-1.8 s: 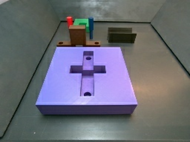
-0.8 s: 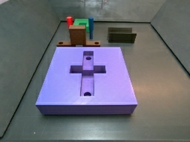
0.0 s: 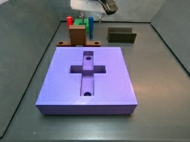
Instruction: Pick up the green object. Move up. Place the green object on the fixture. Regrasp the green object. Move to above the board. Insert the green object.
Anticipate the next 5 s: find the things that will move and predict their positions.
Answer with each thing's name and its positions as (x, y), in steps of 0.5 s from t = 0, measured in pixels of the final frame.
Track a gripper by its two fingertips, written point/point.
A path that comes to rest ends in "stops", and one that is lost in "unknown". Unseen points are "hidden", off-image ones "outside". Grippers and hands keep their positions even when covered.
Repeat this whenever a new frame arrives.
green U-shaped block: (82, 25) (82, 25) (82, 25) (84, 24) (83, 23) (82, 23) (81, 18) (82, 15) (91, 15) (98, 12) (105, 5)
gripper: (99, 25)/(83, 23) (98, 28)/(83, 26) (98, 30)/(83, 28) (93, 30)/(87, 29) (92, 29)/(86, 28) (92, 29)/(85, 28) (91, 25)/(84, 24) (92, 21)/(85, 20) (101, 19)/(94, 19) (110, 14)/(102, 14) (118, 7)/(109, 7)

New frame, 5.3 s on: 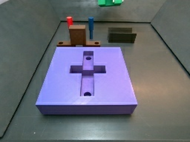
green U-shaped block: (110, 1) (114, 0) (117, 1) (119, 7) (122, 14) (124, 20) (126, 27) (126, 31) (124, 31) stops
gripper: (122, 1)/(114, 2) outside outside outside/(124, 0) (136, 11)/(127, 11) (139, 20)/(129, 20) (141, 27)/(132, 27) (140, 30)/(131, 30) (145, 28)/(125, 28) (152, 13)/(131, 13) (158, 12)/(137, 12)

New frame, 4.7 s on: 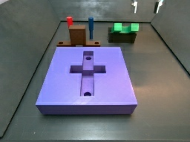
gripper: (155, 12)/(135, 13) (158, 11)/(138, 12) (159, 9)/(138, 10) (158, 9)/(137, 9) (148, 21)/(129, 20) (144, 26)/(126, 24) (142, 30)/(124, 29) (140, 33)/(123, 31) (140, 33)/(123, 30) (136, 31)/(129, 30) (136, 31)/(128, 30)

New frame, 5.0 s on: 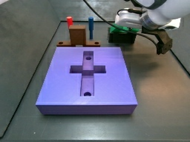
green U-shaped block: (124, 30) (124, 30) (126, 13) (128, 0) hidden hidden hidden hidden (91, 1) (100, 27) (97, 41)
gripper: (136, 31)/(128, 30) (135, 31)/(127, 30) (134, 31)/(127, 30) outside outside outside outside outside outside (127, 23)/(110, 24) (117, 41)/(102, 43)

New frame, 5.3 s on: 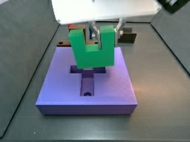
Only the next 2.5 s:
green U-shaped block: (93, 47) (88, 53) (88, 53) (90, 54) (85, 55) (86, 60)
gripper: (115, 45)/(100, 47) (107, 52)/(93, 53) (110, 51)/(95, 52) (111, 53)/(97, 54) (106, 54)/(92, 55) (106, 60)/(92, 60)

